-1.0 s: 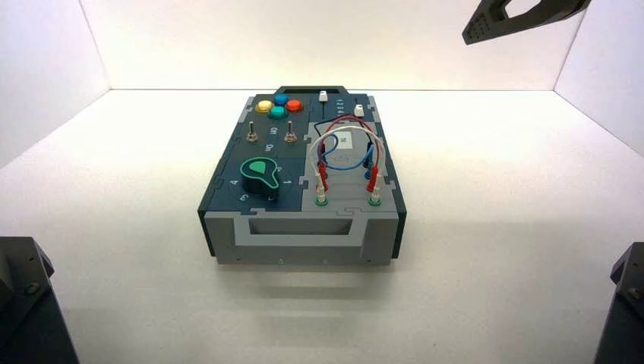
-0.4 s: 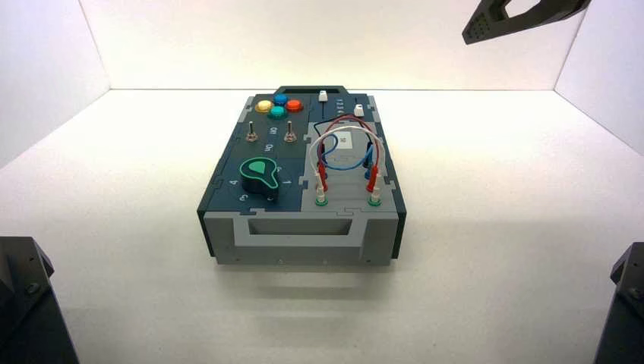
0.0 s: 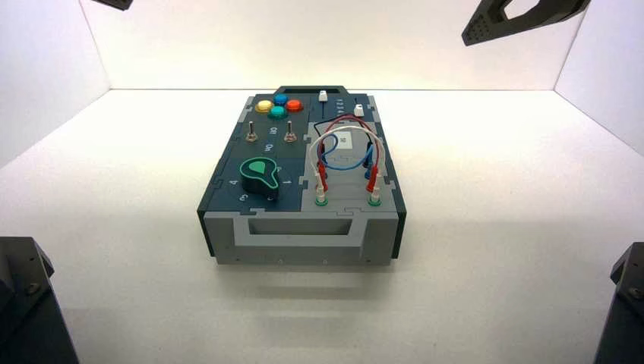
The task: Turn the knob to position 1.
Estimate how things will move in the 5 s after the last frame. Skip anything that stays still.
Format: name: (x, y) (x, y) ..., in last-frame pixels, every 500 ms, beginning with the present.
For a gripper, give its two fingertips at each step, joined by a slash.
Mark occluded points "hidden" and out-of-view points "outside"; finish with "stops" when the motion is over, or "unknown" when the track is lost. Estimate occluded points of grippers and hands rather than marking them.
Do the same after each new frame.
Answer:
left gripper: (123, 10)/(129, 8) (183, 72)/(192, 67) (207, 147)/(216, 143) (227, 172)/(236, 170) (234, 193)/(243, 192) (240, 198)/(248, 196) (261, 192)/(268, 191) (261, 192)/(268, 191) (259, 194)/(266, 193) (257, 196)/(265, 195) (266, 189)/(273, 188)
right gripper: (466, 45)/(462, 36) (503, 30)/(500, 22) (516, 22)/(513, 13) (520, 14)/(517, 5) (520, 12)/(518, 4) (523, 7)/(521, 1) stops

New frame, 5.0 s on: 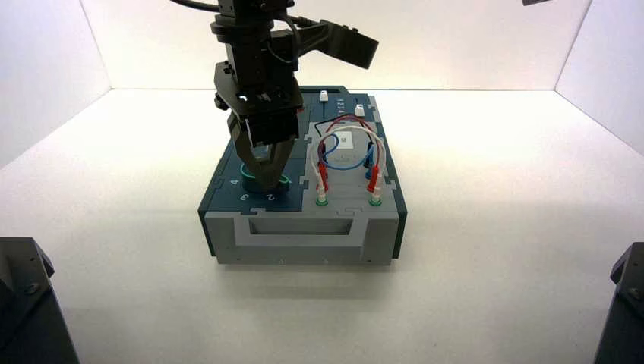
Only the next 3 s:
left gripper: (266, 189)/(273, 188) (264, 195)/(271, 194) (269, 193)/(276, 192) (275, 190)/(282, 189) (275, 191)/(282, 190) (274, 169)/(282, 168) (275, 143)/(283, 142)

